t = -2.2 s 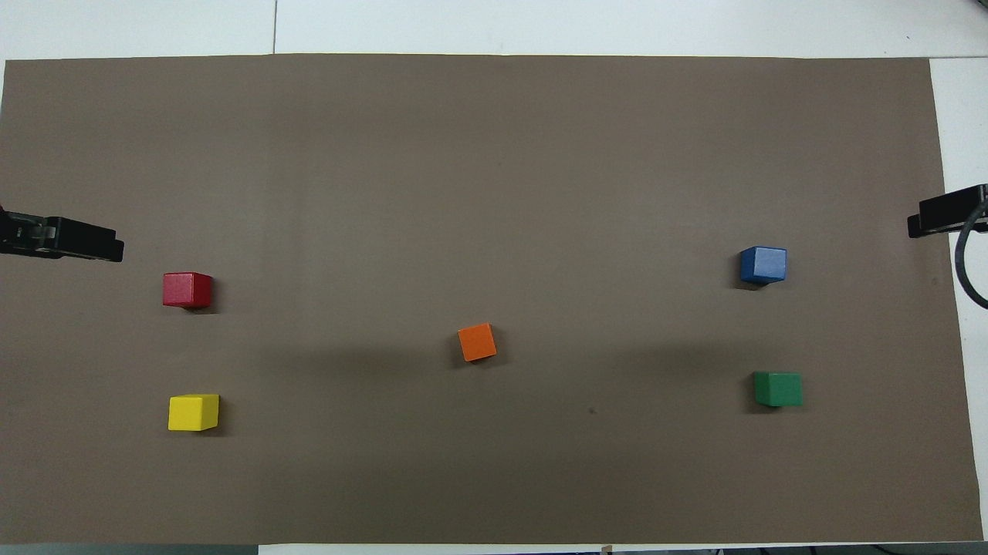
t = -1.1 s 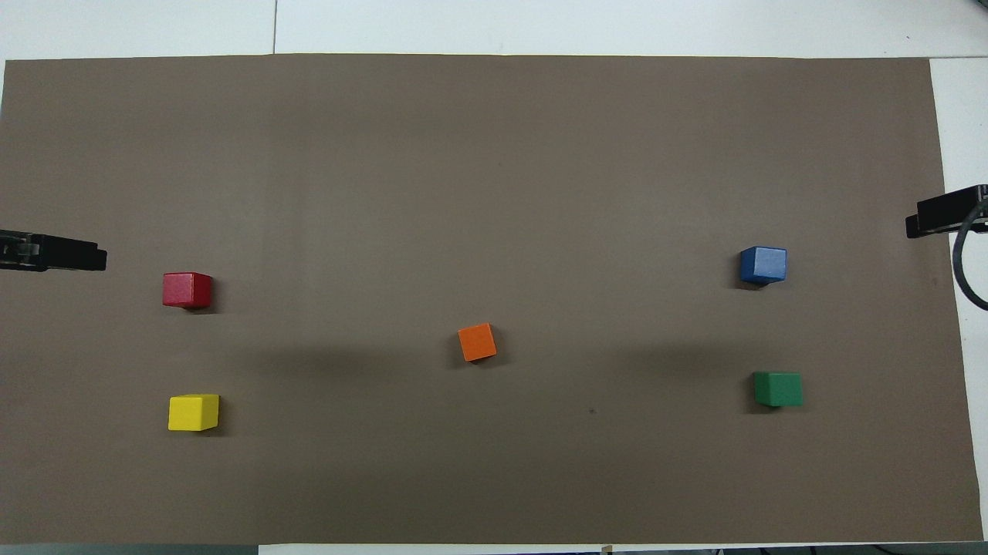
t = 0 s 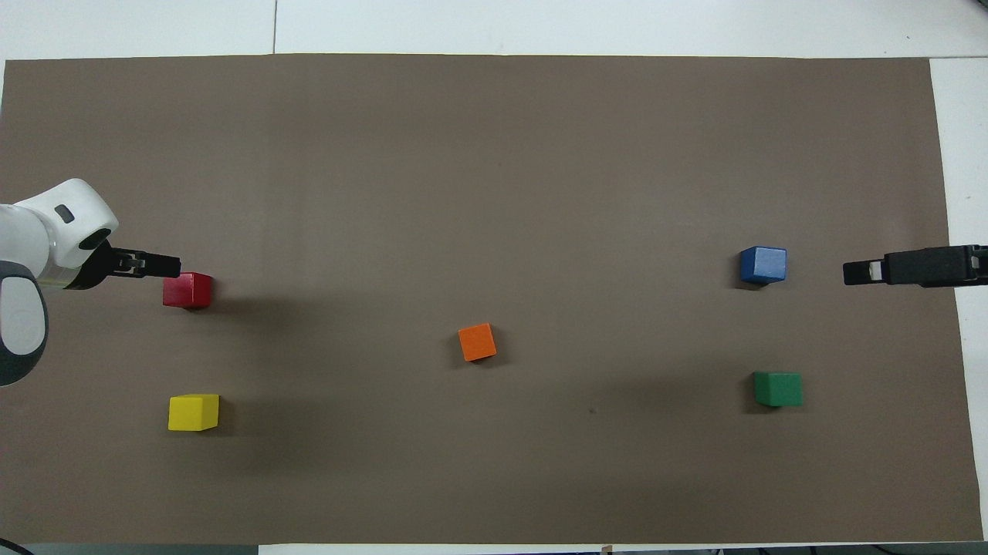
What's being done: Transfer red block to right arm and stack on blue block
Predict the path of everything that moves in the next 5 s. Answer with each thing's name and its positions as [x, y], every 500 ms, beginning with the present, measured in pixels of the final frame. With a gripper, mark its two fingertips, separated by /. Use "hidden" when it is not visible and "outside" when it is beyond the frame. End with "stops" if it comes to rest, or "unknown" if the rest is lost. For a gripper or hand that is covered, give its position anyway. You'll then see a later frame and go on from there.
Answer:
red block: [187, 290] [187, 290] [187, 290] [187, 290] [187, 290] [183, 283] [204, 252] [229, 219] [303, 213] [349, 219] [387, 232]
robot's left gripper: [174, 267]/[113, 262] [187, 271]/[129, 268] [202, 284]/[147, 287] [205, 283]/[150, 286] [204, 284]/[156, 287] [194, 278]/[162, 279] [163, 232]/[129, 246] [227, 192]/[207, 231] [301, 189]/[297, 236] [331, 188]/[331, 239] [368, 202]/[365, 255]
robot's right gripper: [886, 275]/[845, 275] [823, 295]/[810, 295] [751, 298]/[764, 300] [707, 293]/[747, 289] [664, 295]/[721, 290] [604, 309]/[671, 304] [553, 304]/[633, 299] [531, 303]/[611, 304] [513, 296]/[578, 293] [486, 290]/[541, 290] [443, 254]/[492, 252]

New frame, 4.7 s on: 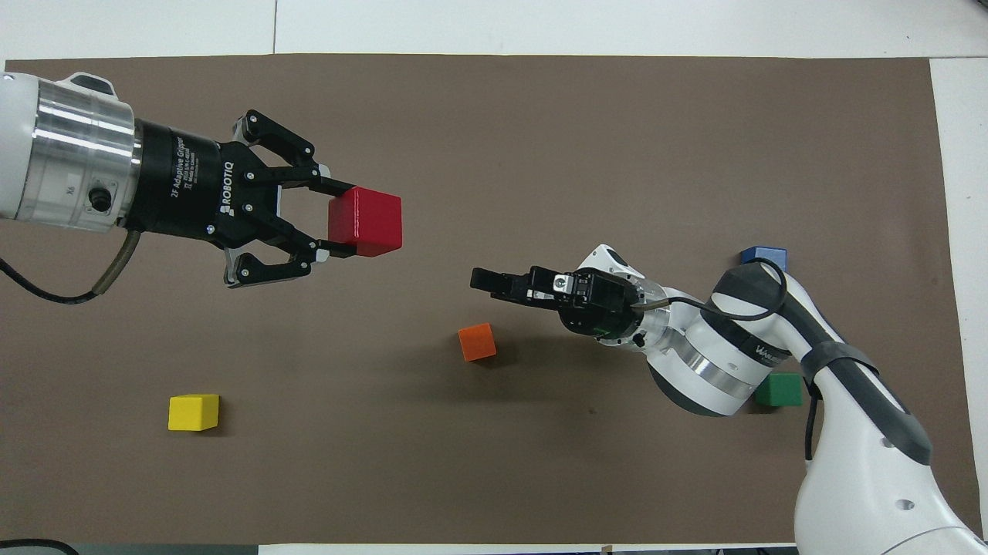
red block: [364, 222] [402, 239] [425, 249] [428, 251] [431, 253] [426, 253] [420, 258] [479, 240] [585, 235] [662, 258] [731, 275]
robot's left gripper: [349, 194]/[348, 246] [385, 207]/[381, 261] [412, 220]/[407, 275] [418, 222]/[412, 277] [418, 224]/[413, 278] [414, 223]/[409, 277] [423, 201]/[414, 298] [415, 196]/[406, 295] [395, 197]/[386, 293] [321, 183]/[300, 266] [243, 197]/[199, 258]
robot's right gripper: [475, 276]/[529, 276] [438, 244]/[487, 242] [418, 228]/[467, 227] [402, 233]/[448, 230] [402, 229]/[441, 225] [404, 226]/[433, 222] [396, 233]/[424, 228] [442, 219]/[469, 210] [560, 214]/[584, 199] [636, 244]/[650, 232] [710, 253]/[709, 245]

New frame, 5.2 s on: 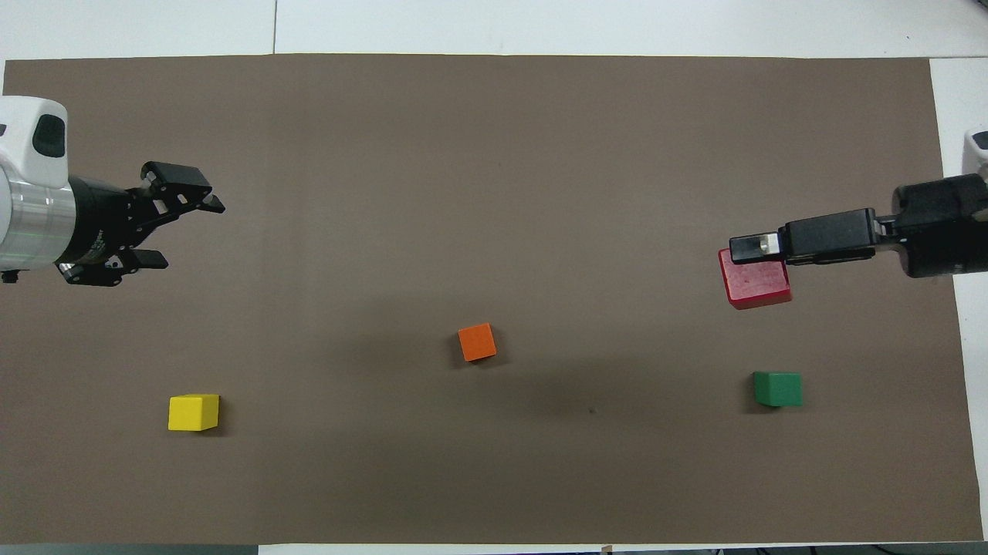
red block: [755, 277] [863, 295] [931, 293] [907, 266] [844, 264] [811, 262] [793, 255] [788, 255] [784, 257] stops
robot's left gripper: [214, 205]/[162, 256] [159, 235]/[91, 259] [134, 254]/[58, 264] [112, 249]/[32, 258] [103, 248]/[21, 257] [118, 251]/[37, 258] [121, 242]/[40, 248] [119, 226]/[38, 233] stops
robot's right gripper: [740, 256]/[732, 251] [861, 270]/[834, 274] [951, 265]/[905, 273] [920, 234]/[871, 239] [853, 243]/[811, 245] [816, 244]/[779, 247] [803, 233]/[768, 237] [800, 237]/[766, 241] [796, 239]/[762, 244] [794, 240]/[760, 245] [804, 239]/[749, 247]

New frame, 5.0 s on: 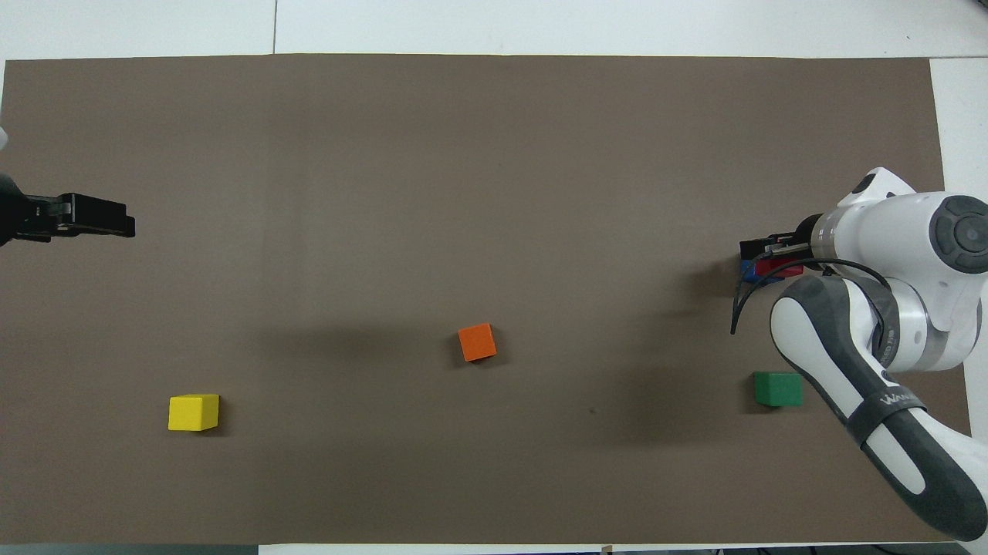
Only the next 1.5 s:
robot's right gripper: [803, 240]/[749, 247] [823, 224]/[763, 232] [921, 201]/[844, 214] outside/[907, 252]

